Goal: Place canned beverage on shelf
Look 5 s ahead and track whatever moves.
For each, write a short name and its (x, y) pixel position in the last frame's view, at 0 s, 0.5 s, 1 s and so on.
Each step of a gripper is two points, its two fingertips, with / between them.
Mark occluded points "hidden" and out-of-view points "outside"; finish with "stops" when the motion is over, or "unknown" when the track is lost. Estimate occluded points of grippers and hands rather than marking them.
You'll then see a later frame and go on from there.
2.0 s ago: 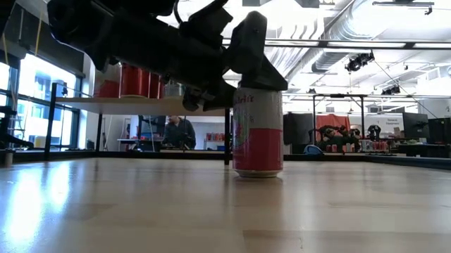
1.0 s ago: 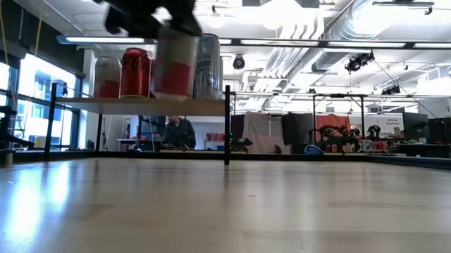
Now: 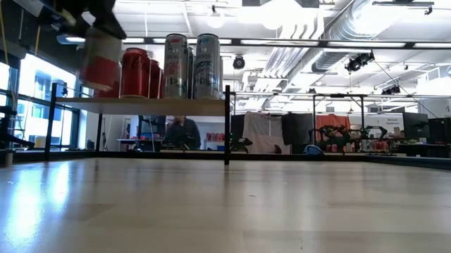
white and pink Spindrift can: (101, 58) (90, 57) (87, 62) (86, 65) (88, 67) (88, 69) stops
left gripper: (125, 37)/(97, 42) (111, 37)/(85, 41) (107, 44)/(79, 46) (105, 48)/(78, 49) (105, 50)/(79, 51) (105, 53)/(78, 54) (109, 57)/(80, 56) (108, 56)/(78, 56) (109, 52)/(77, 53) (111, 40)/(80, 43) (106, 25)/(79, 31)

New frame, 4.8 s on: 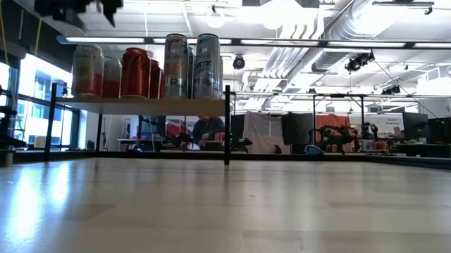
left gripper: (114, 27)/(85, 30) (93, 23)/(72, 32) (92, 38)/(72, 45) (91, 52)/(71, 58) (93, 60)/(73, 65) (93, 61)/(75, 65) (87, 64)/(73, 69) (84, 64)/(73, 72) (90, 60)/(73, 68) (96, 56)/(74, 64) (99, 55)/(75, 62)

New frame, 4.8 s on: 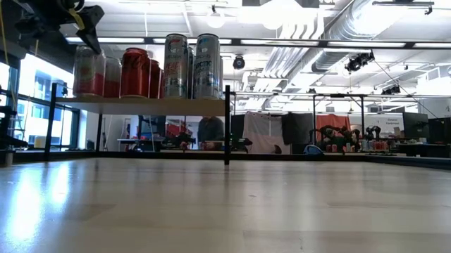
left gripper: (99, 53)/(75, 62) (100, 58)/(75, 63) (100, 62)/(76, 65) (100, 66)/(76, 66) (103, 67)/(78, 67) (104, 67)/(78, 67) (106, 66)/(79, 66) (108, 65)/(80, 65) (109, 66)/(82, 66) stops

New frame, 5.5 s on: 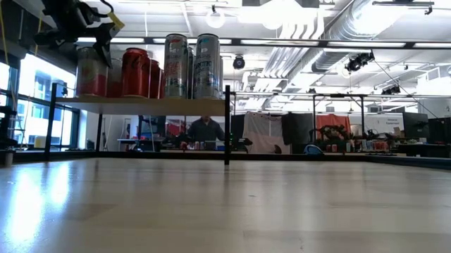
left gripper: (111, 68)/(82, 67) (112, 60)/(82, 62) (116, 23)/(92, 34) outside outside outside outside outside (106, 0)/(130, 8) (92, 0)/(125, 30) (95, 34)/(119, 60)
right gripper: outside outside outside outside outside outside outside (317, 8)/(317, 13) (336, 25)/(336, 30) (344, 51)/(344, 56) (348, 41)/(347, 46)

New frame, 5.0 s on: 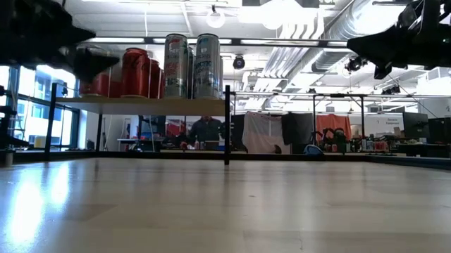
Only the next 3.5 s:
right gripper: (348, 41)/(347, 46) (348, 65)/(347, 70) stops

